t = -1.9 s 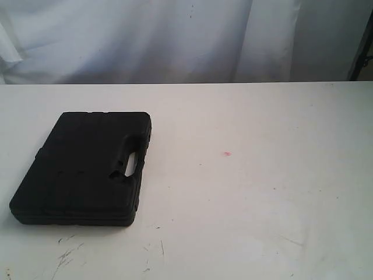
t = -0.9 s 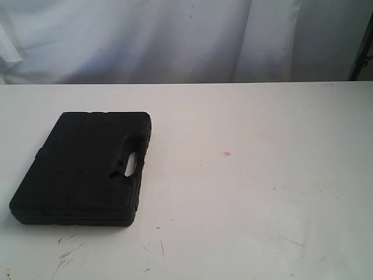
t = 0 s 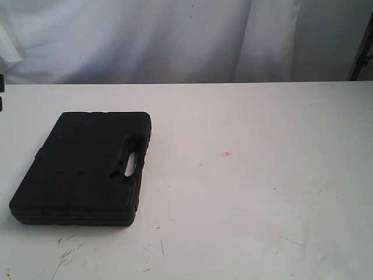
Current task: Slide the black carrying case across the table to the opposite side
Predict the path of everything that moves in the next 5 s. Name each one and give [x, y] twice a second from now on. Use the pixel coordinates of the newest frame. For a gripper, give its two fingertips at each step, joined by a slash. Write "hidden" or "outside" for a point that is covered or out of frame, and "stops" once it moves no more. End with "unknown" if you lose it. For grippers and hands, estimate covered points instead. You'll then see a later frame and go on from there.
black carrying case: [85, 169] [85, 169] [85, 169] [85, 169] [85, 169] [85, 169] [87, 168] [110, 169] [125, 170] [136, 170] [144, 170]
robot's left gripper: outside [71, 130]/[71, 130] [105, 147]/[105, 147] [114, 155]/[119, 155] [139, 157]/[146, 158] [137, 157]/[158, 158] [140, 165]/[148, 165] [167, 165]/[174, 164] [190, 168]/[198, 166] [191, 167]/[198, 166] [198, 166]/[205, 165]

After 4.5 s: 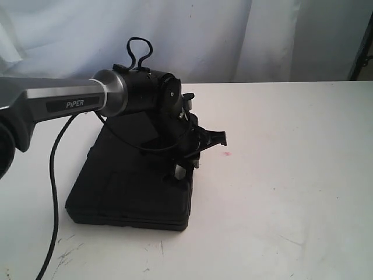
black carrying case: [136, 170] [144, 170] [154, 170] [166, 169] [172, 167] stops
robot's left gripper: [191, 167]/[198, 166] [198, 166]/[205, 165] [207, 168]/[215, 168] [221, 165]/[228, 164] [224, 160]/[231, 158] [212, 157]/[237, 154] [211, 121]/[213, 121] [183, 78]/[183, 78] [128, 83]/[128, 83] [46, 114]/[46, 114] outside

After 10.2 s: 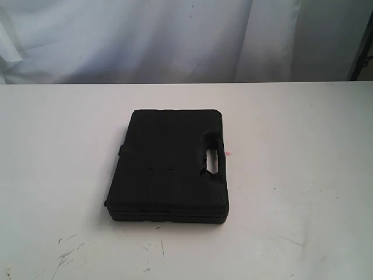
black carrying case: [170, 167] [170, 167] [170, 167] [170, 167] [170, 167] [170, 167] [170, 167] [170, 167] [195, 166] [220, 166] [244, 166]
robot's right gripper: outside outside [371, 165]/[371, 165] [333, 131]/[333, 131] [265, 123]/[265, 123] [222, 137]/[222, 137] [212, 147]/[229, 148] [215, 160]/[230, 161] [226, 162]/[234, 162] [264, 159]/[272, 159] [300, 158]/[309, 158]

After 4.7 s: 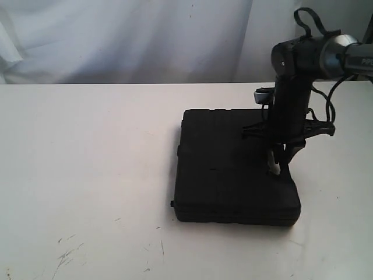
black carrying case: [233, 167] [251, 166] [270, 165] [286, 164] stops
robot's right gripper: [277, 162]/[285, 162] [311, 157]/[320, 157] [324, 156]/[333, 155] [330, 159]/[339, 159] [329, 158]/[338, 158] [327, 119]/[341, 120] [333, 58]/[333, 58] outside outside outside outside

